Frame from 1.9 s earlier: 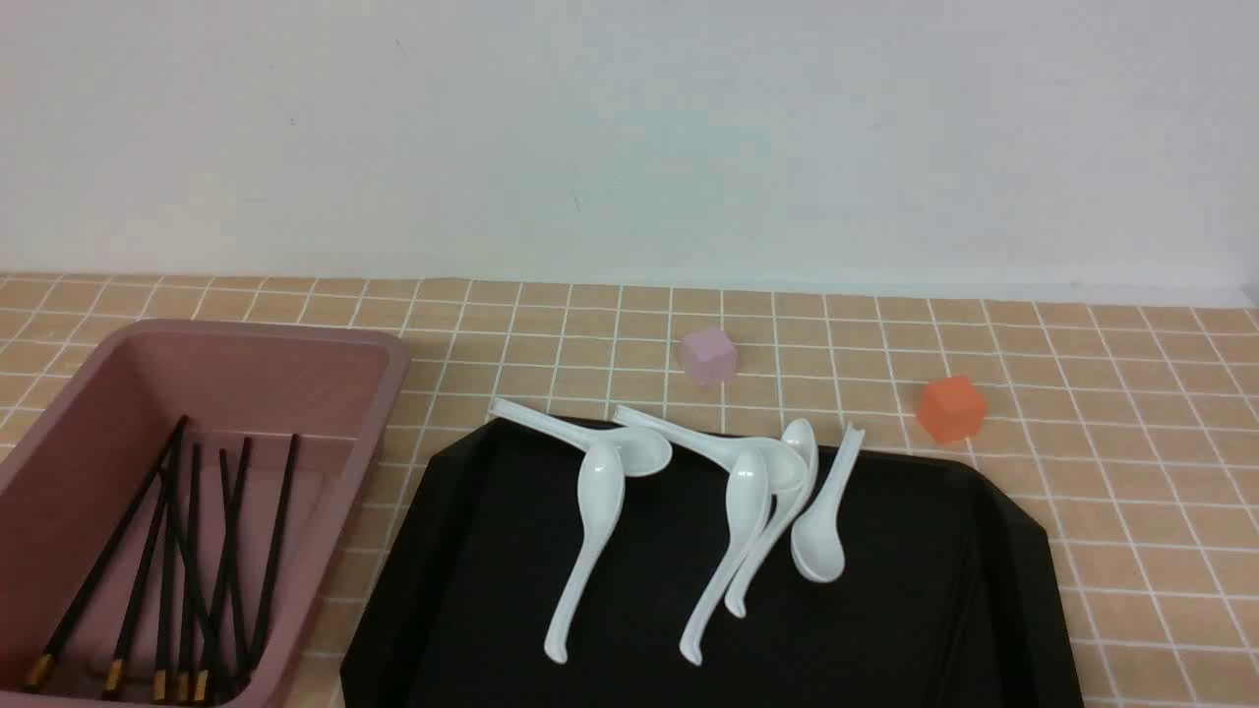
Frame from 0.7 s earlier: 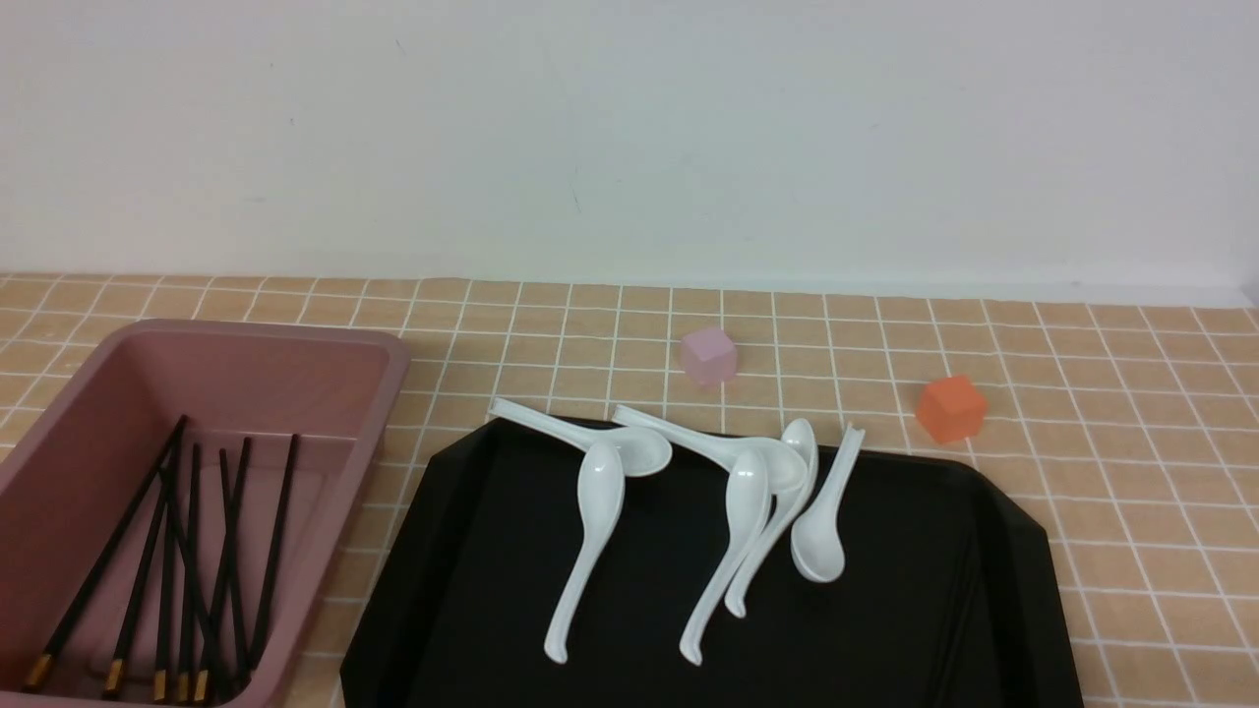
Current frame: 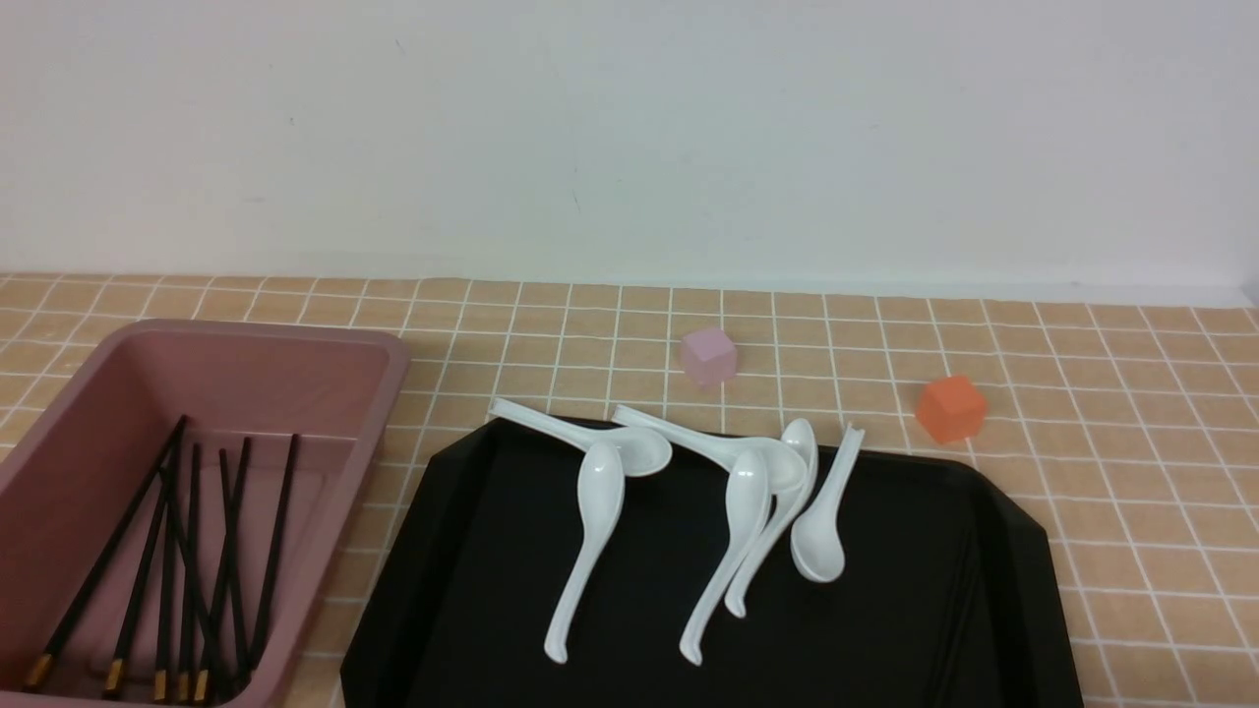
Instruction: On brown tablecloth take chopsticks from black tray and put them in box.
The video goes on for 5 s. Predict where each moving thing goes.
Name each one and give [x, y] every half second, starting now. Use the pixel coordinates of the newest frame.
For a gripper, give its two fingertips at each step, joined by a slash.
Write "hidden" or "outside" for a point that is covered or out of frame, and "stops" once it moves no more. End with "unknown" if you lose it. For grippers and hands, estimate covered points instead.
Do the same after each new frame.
pair of black chopsticks: [950, 663] [950, 663] [950, 663] [918, 651] [885, 639] [826, 639] stops
robot's right gripper: outside outside outside outside [864, 699]/[869, 699] outside outside outside outside [755, 696]/outside [745, 706]/outside

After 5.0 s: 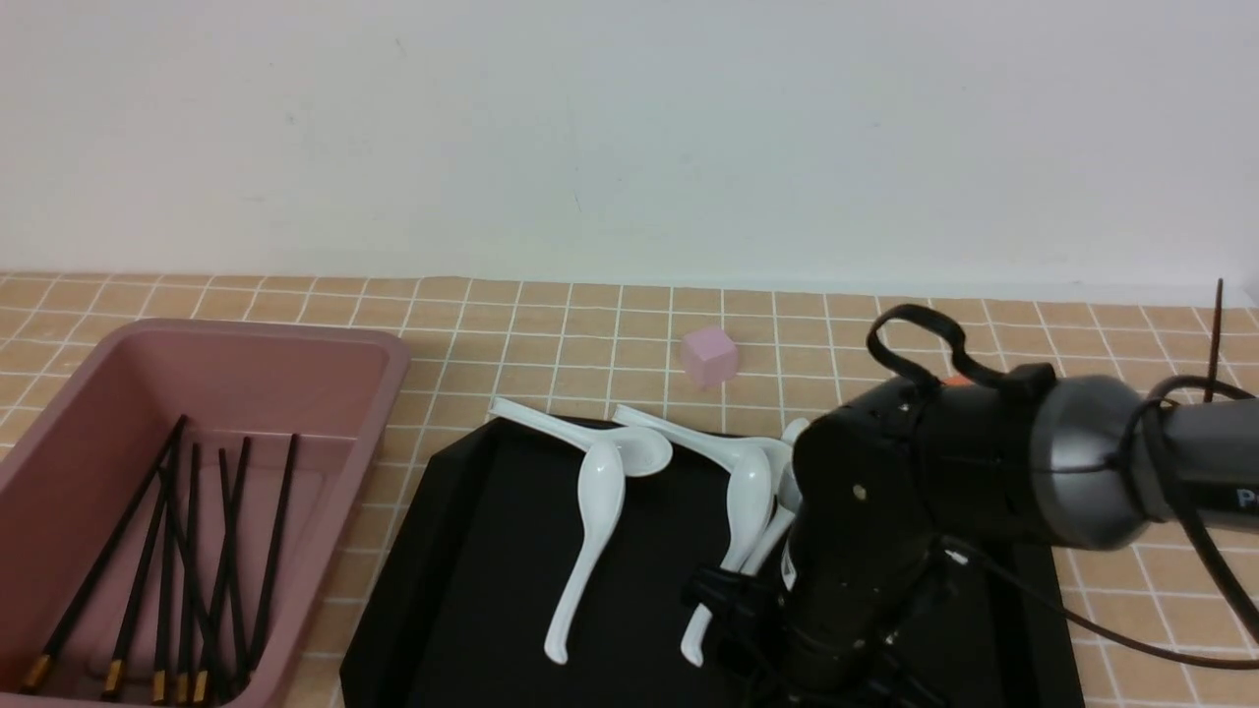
pair of black chopsticks: [826, 639] [826, 639] [842, 645] [1009, 608] [537, 444] [237, 389] [228, 484] [242, 570] stops
robot's right gripper: [745, 706]/outside outside outside [932, 704]/outside [418, 446]/[446, 453] [213, 487]/[238, 489] [175, 589]/[246, 582] [501, 408]/[506, 406] outside [1233, 478]/[1234, 476] [1073, 690]/[1075, 686]

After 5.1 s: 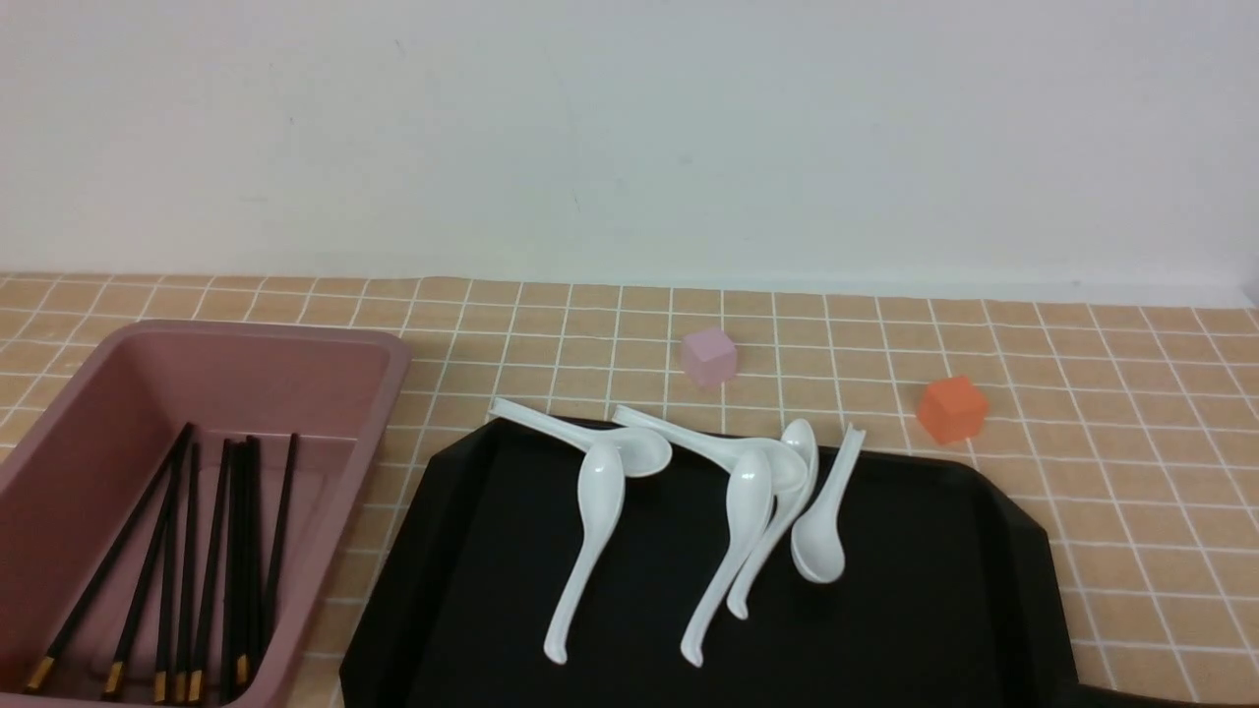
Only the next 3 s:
robot's right gripper: outside [1179, 666]/[1184, 662] outside outside stops

